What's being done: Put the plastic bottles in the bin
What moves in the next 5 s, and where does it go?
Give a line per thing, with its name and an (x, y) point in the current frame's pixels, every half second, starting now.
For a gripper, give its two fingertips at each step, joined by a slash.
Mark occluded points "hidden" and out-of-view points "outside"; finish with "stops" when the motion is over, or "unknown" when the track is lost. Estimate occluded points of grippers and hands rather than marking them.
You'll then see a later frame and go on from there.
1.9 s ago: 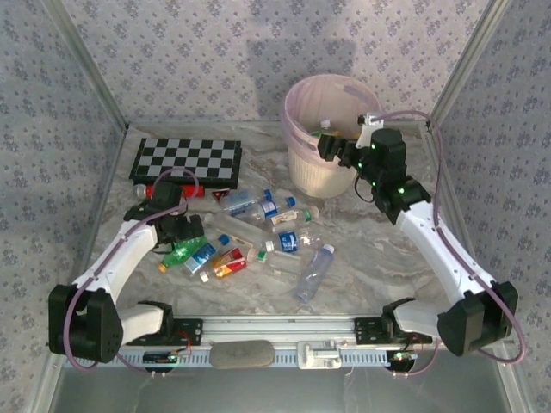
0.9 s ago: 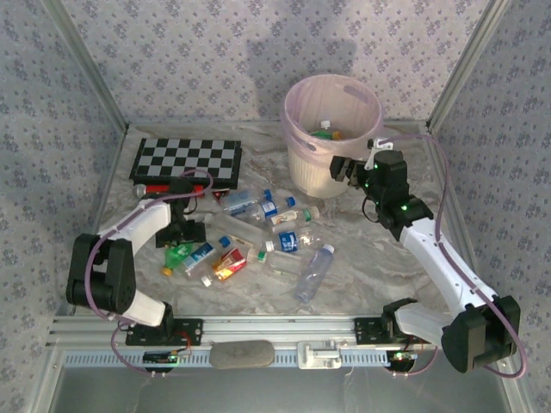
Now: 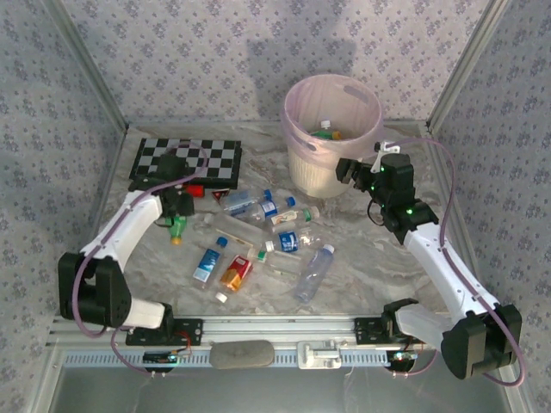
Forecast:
green bottle with yellow cap: (178, 219) (235, 167) (291, 115) (326, 95) (329, 122) (324, 136) stops
pale bluish unlabelled bottle: (314, 274) (314, 274) (314, 274) (314, 274) (314, 274) (314, 274) (314, 274) (314, 274) (314, 274) (316, 263) (319, 253)
robot's left gripper: (168, 211)/(186, 209) (212, 110)/(229, 110) (293, 67)/(308, 71) (327, 94)/(338, 97) (323, 105)/(343, 111) (316, 94)/(341, 103) (286, 97)/(315, 108) (227, 150)/(258, 155) (191, 201)/(222, 196) (189, 209)/(218, 202) (189, 209)/(218, 201)
robot's right gripper: (344, 161)/(374, 167) (343, 164)/(373, 170) (341, 176)/(370, 182) (344, 179)/(373, 185) (346, 179)/(374, 185) (345, 180)/(373, 187) (332, 200)/(359, 208) (316, 234)/(342, 243) (306, 256)/(331, 265) (311, 259)/(331, 268) (316, 261)/(331, 266)

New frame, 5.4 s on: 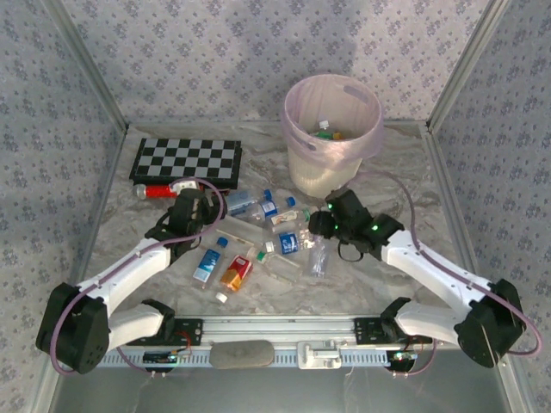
pale bluish unlabelled bottle: (320, 245) (325, 176) (331, 116) (330, 101) (318, 120) (310, 129) stops
bottle with red and gold label: (235, 276) (235, 276) (235, 276) (235, 276) (235, 276) (235, 276) (235, 276) (235, 276) (235, 276) (238, 280) (244, 285)
robot's left gripper: (188, 206)/(217, 198) (188, 206)/(217, 198) (187, 206)/(217, 198) (184, 211)/(213, 203) (182, 213)/(212, 205) (181, 216)/(211, 209) (179, 214)/(210, 208) (191, 238)/(221, 234) (191, 270)/(221, 266) (199, 270)/(223, 267) (203, 267)/(218, 266)
robot's right gripper: (314, 223)/(329, 226) (310, 148)/(327, 147) (328, 84)/(345, 85) (321, 81)/(337, 81) (308, 102)/(324, 103) (304, 90)/(335, 90) (309, 123)/(341, 119) (310, 161)/(341, 158) (310, 163)/(341, 162) stops

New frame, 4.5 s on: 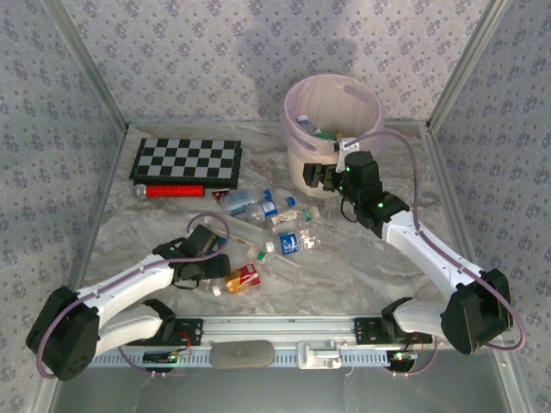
blue-capped bottle with blue and white label: (210, 264) (210, 260) (204, 235) (213, 168) (258, 115) (306, 100) (332, 107) hidden (330, 138) stops
robot's left gripper: (199, 270)/(224, 267) (203, 267)/(218, 266) (199, 241)/(212, 237) (213, 169)/(226, 166) (252, 110)/(265, 111) (312, 104)/(323, 109) (324, 112)/(338, 119) (318, 111)/(341, 123) (287, 113)/(315, 127) (201, 166)/(230, 161) (160, 195)/(187, 181)
robot's right gripper: (309, 165)/(340, 163) (309, 164)/(340, 163) (310, 164)/(341, 163) (317, 170)/(347, 170) (321, 180)/(351, 182) (326, 184)/(355, 186) (331, 184)/(360, 186) (329, 184)/(358, 187) (306, 198)/(334, 195) (268, 207)/(293, 196) (228, 226)/(248, 209)

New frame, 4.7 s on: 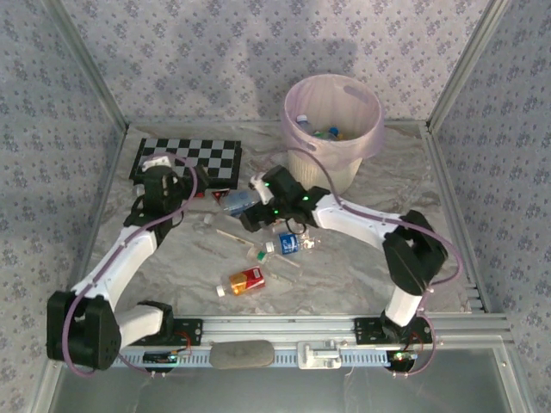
large clear bottle with cream label: (238, 231) (238, 231) (238, 231) (237, 231) (236, 231) (245, 210) (268, 157) (292, 104) (307, 101) (321, 110) (327, 114)
robot's left gripper: (172, 182)/(199, 170) (160, 198)/(186, 183) (164, 204)/(189, 189) (163, 204)/(188, 189) (163, 204)/(188, 189) (163, 204)/(187, 188) (169, 198)/(193, 184) (193, 202)/(216, 191) (207, 203)/(231, 195) stops
robot's right gripper: (246, 219)/(268, 204) (230, 229)/(249, 212) (230, 237)/(246, 218) (230, 241)/(244, 222) (234, 239)/(242, 227) (228, 227)/(236, 216) (244, 162)/(255, 156) (279, 106)/(291, 101) (311, 89)/(327, 84) (316, 116)/(331, 111) (310, 116)/(338, 109)

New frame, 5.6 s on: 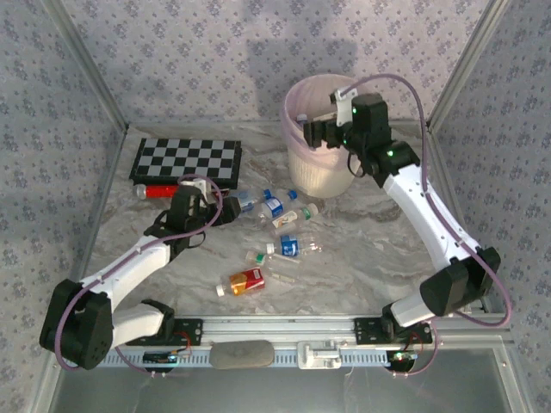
bottle with red and gold label: (243, 282) (243, 282) (243, 282) (243, 282) (243, 283) (241, 276) (227, 244) (234, 192) (274, 133) (311, 104) (324, 112)
robot's left gripper: (210, 208)/(235, 203) (224, 233)/(251, 236) (231, 262)/(258, 276) (228, 269)/(254, 283) (233, 274)/(255, 287) (235, 273)/(249, 280) (216, 237)/(232, 239) (223, 184)/(240, 185) (269, 123)/(286, 129) (313, 88)/(327, 95) (322, 106)/(336, 113)
robot's right gripper: (309, 125)/(342, 117) (309, 143)/(341, 137) (309, 142)/(341, 135) (313, 136)/(346, 129) (318, 142)/(350, 135) (320, 145)/(353, 139) (321, 152)/(353, 148) (326, 161)/(357, 158) (331, 172)/(361, 172) (334, 179)/(363, 179) (339, 179)/(367, 180)

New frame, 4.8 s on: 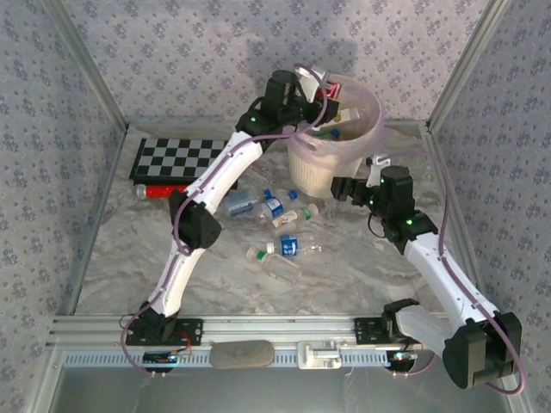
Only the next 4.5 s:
bottle with red and gold label: (326, 102) (320, 127) (315, 131) (310, 130) stops
clear bottle with green neck band: (275, 265) (275, 265) (275, 265) (275, 265) (275, 265) (275, 265) (275, 265) (273, 266) (266, 264) (263, 193)
robot's left gripper: (323, 96)/(336, 103) (317, 105)/(340, 116) (309, 107)/(334, 119) (256, 119)/(285, 128) (212, 150)/(242, 150) (176, 182)/(205, 172) (171, 190)/(198, 178) stops
robot's right gripper: (337, 179)/(365, 180) (339, 178)/(367, 180) (331, 182)/(358, 182) (296, 207)/(322, 199) (270, 242)/(292, 226) (258, 268)/(274, 249) (263, 275)/(277, 255) (269, 273)/(279, 257) (265, 270)/(274, 255) (253, 197)/(264, 186)

